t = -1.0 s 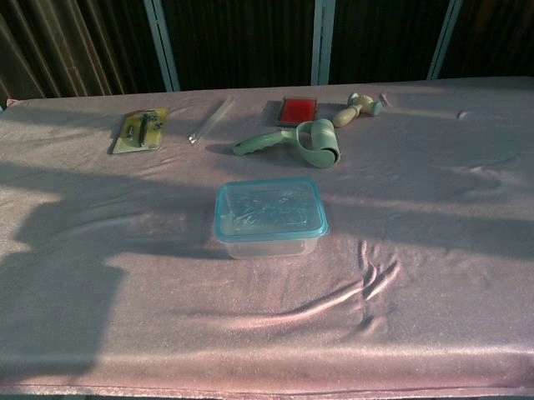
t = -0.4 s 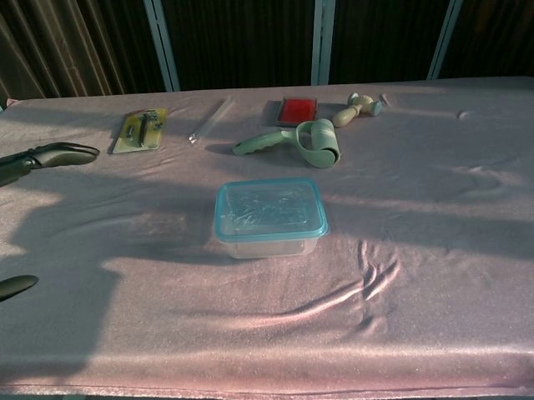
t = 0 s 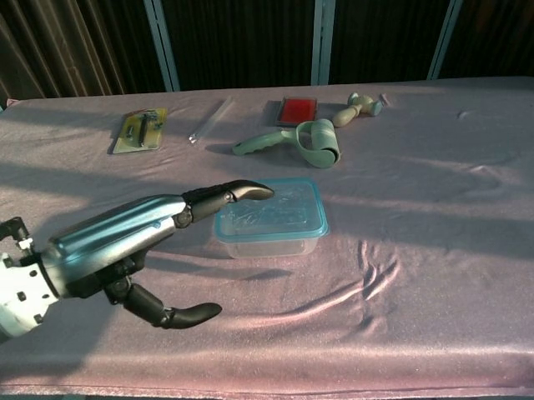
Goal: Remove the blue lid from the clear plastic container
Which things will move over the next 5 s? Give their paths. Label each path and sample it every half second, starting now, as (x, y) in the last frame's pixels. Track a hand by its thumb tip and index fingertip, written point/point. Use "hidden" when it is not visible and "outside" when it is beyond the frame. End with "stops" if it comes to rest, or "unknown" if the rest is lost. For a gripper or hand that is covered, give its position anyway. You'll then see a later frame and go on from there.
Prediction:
blue plastic lid: (270, 209) (270, 209) (270, 209) (270, 207) (278, 208) (287, 213) (294, 221) stops
clear plastic container: (270, 220) (270, 220) (270, 220) (270, 217) (278, 218) (287, 223) (294, 232) stops
left robot hand: (221, 308)/(274, 193) (270, 256)/(303, 168) (270, 248)/(300, 168) (267, 247)/(290, 171) (278, 247)/(294, 168) (287, 253)/(302, 173) (291, 263)/(311, 180) stops
right robot hand: outside outside outside outside outside (445, 283)/(397, 232) (361, 253)/(335, 224) (352, 252)/(330, 227) (349, 250)/(332, 230) (349, 251)/(335, 234) (350, 254)/(334, 236)

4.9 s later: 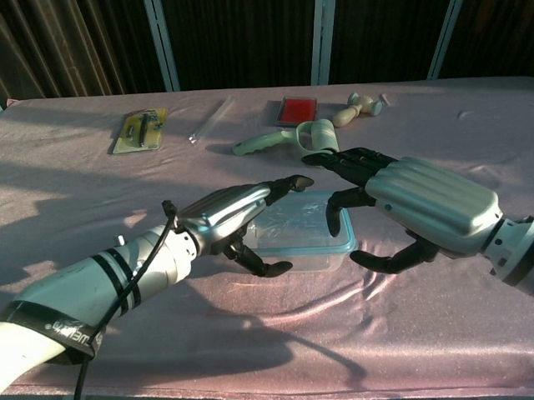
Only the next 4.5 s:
blue plastic lid: (296, 223) (297, 223) (298, 221) (302, 220) (309, 201) (351, 167) (436, 163) (439, 198) (439, 211) (439, 219)
clear plastic container: (296, 234) (297, 235) (299, 236) (304, 241) (307, 232) (303, 212) (298, 211) stops
left robot hand: (292, 265)/(314, 182) (293, 266)/(314, 182) (293, 268)/(314, 184) (296, 273)/(317, 186) (297, 260)/(318, 172) (260, 216)/(279, 136) (224, 198)/(241, 124) (214, 211)/(234, 136) outside outside
right robot hand: (350, 254)/(335, 236) (347, 254)/(330, 234) (342, 244)/(330, 224) (329, 234)/(335, 223) (334, 218)/(350, 208) (373, 182)/(397, 174) (427, 168)/(451, 162) (433, 214)/(388, 148) outside outside

